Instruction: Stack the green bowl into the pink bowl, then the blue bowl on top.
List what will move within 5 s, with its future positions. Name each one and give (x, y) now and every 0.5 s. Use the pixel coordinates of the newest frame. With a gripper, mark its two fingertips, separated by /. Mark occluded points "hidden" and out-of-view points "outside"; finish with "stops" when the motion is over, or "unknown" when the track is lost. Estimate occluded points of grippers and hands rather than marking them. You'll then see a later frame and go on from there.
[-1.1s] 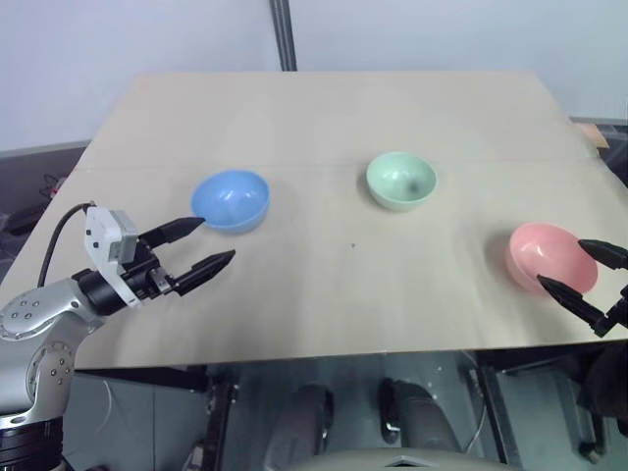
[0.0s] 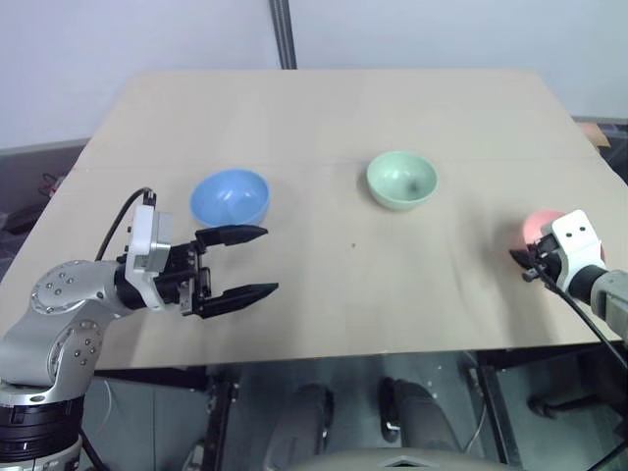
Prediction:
pink bowl: (561, 246) (474, 234) (374, 232) (370, 228) (368, 228) (371, 228) stops
green bowl: (401, 181) (399, 180) (396, 178) (396, 175) (401, 169) (405, 170) (371, 207) (369, 222) (372, 222) (375, 222) (378, 222)
blue bowl: (230, 200) (227, 201) (223, 202) (220, 203) (217, 204) (222, 202) (223, 202) (228, 200) (286, 203) (345, 207) (382, 216)
left gripper: (268, 231)/(279, 285) (265, 226)/(279, 276) (260, 224)/(278, 270) (259, 229)/(277, 275) (255, 234)/(276, 278) (249, 228)/(275, 270) (234, 204)/(267, 235) (222, 205)/(248, 235) (286, 207)/(301, 232) (349, 209)/(353, 230) (379, 203)/(379, 233)
right gripper: (530, 244)/(508, 251) (453, 246)/(437, 254) (363, 243)/(351, 261) (384, 208)/(374, 238) (410, 190)/(405, 212) (402, 198)/(399, 207) (377, 210)/(375, 233) (406, 168)/(388, 213) (434, 171)/(408, 210) (462, 174)/(428, 206) (475, 177)/(438, 208)

